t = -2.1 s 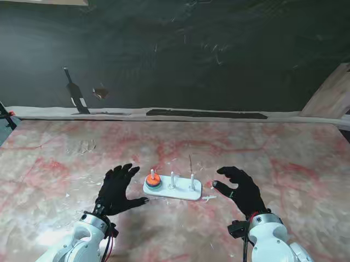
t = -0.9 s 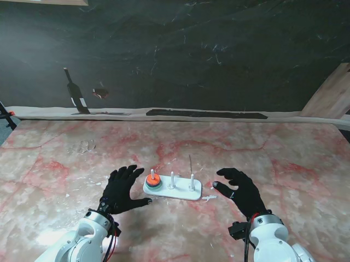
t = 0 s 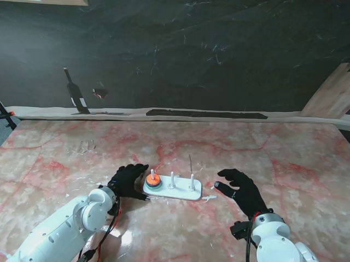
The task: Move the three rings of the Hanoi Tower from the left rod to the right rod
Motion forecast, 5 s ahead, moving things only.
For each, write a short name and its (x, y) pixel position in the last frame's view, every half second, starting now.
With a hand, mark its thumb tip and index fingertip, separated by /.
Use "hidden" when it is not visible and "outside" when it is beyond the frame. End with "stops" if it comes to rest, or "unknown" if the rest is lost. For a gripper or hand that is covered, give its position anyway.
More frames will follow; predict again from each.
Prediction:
white three-peg base: (172, 187) (172, 187) (173, 187) (177, 193) (179, 202) (180, 205) stops
orange ring: (153, 179) (153, 179) (154, 179) (157, 187) (158, 198) (160, 202) stops
dark blue ring: (154, 182) (154, 182) (154, 182) (157, 189) (158, 201) (160, 205) stops
green ring: (154, 184) (154, 184) (154, 184) (157, 191) (158, 203) (160, 206) stops
left hand: (149, 199)/(148, 166) (153, 198)/(151, 169) (155, 197)/(151, 172) (158, 204)/(155, 179) (160, 217)/(154, 191) (161, 222)/(155, 195) (155, 231)/(149, 199) (165, 216)/(159, 185) (167, 217)/(163, 188) (165, 217)/(163, 192) (166, 215)/(164, 191)

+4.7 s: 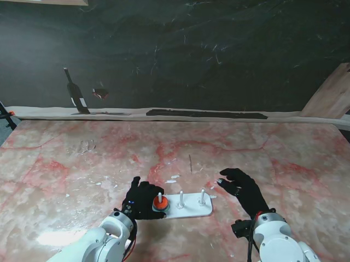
orange ring: (160, 202) (160, 202) (160, 202) (160, 202) (160, 202) (160, 202) (159, 202) (159, 202) (159, 199) (159, 196) (160, 193)
left hand: (166, 216)/(164, 192) (166, 215)/(164, 191) (166, 214)/(164, 192) (166, 212)/(164, 192) (166, 212)/(164, 193) (165, 211)/(164, 192) (164, 212)/(164, 192) (162, 212)/(164, 192) (162, 210)/(165, 188) (162, 207)/(166, 185) (162, 204)/(167, 181)
right hand: (218, 181)/(220, 172) (218, 181)/(220, 173) (218, 182)/(221, 174) (220, 183)/(222, 175) (220, 183)/(222, 176) (220, 183)/(222, 176) (220, 183)/(222, 176) (220, 183)/(222, 176) (220, 184)/(222, 177) stops

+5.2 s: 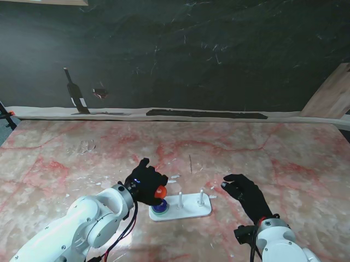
orange ring: (160, 192) (173, 188) (190, 183) (201, 183) (201, 186) (202, 187) (202, 189) (202, 190) (200, 193) (200, 201) (200, 201)
left hand: (162, 202)/(167, 180) (174, 199)/(180, 177) (192, 194)/(197, 173) (203, 194)/(208, 173) (203, 196)/(208, 175) (204, 198)/(209, 177) (204, 200)/(209, 179) (204, 201)/(209, 179) (203, 202)/(209, 181) (200, 203)/(208, 179) (190, 203)/(196, 173)
right hand: (221, 185)/(224, 179) (224, 184)/(226, 178) (236, 186)/(239, 182) stops

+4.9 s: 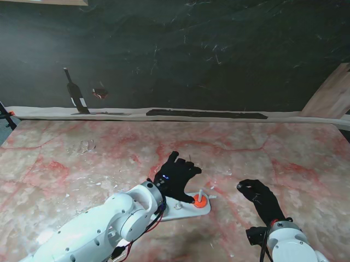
left hand: (194, 201)/(201, 171) (171, 212)/(174, 181) (163, 216)/(164, 187) (162, 217)/(163, 189) (161, 219)/(164, 192) (161, 218)/(164, 193) (160, 215)/(163, 192) (160, 213)/(163, 191) stops

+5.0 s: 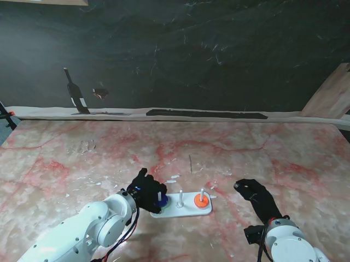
dark blue ring: (160, 201) (160, 201) (161, 202) (161, 202) (161, 202) (161, 201) (161, 201) (161, 200) (161, 197) (167, 194) (175, 192)
left hand: (161, 212)/(166, 191) (160, 212)/(166, 191) (162, 213)/(166, 192) (163, 214)/(166, 192) (164, 214)/(166, 192) (163, 213)/(165, 191) (163, 212)/(165, 190) (163, 212)/(165, 190) (163, 209)/(165, 185) (169, 206)/(172, 182) (176, 204)/(180, 180)

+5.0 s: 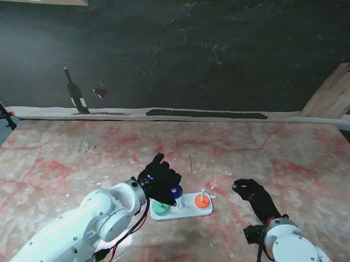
dark blue ring: (175, 192) (182, 191) (183, 190) (183, 191) (183, 193) (182, 195) (182, 204) stops
left hand: (176, 204)/(180, 180) (183, 204)/(188, 179) (183, 203)/(189, 178) (183, 203)/(188, 178) (183, 205)/(189, 181) (180, 204)/(188, 180) (175, 201)/(180, 174) (159, 201)/(156, 171) (151, 207)/(147, 178) stops
right hand: (232, 187)/(235, 182) (232, 187)/(235, 182) (232, 187)/(235, 182) (232, 187)/(235, 182) (232, 187)/(235, 182) (232, 187)/(234, 182) (229, 190)/(231, 183) (217, 204)/(217, 184) (213, 214)/(207, 187) (208, 217)/(199, 188) (206, 215)/(197, 189)

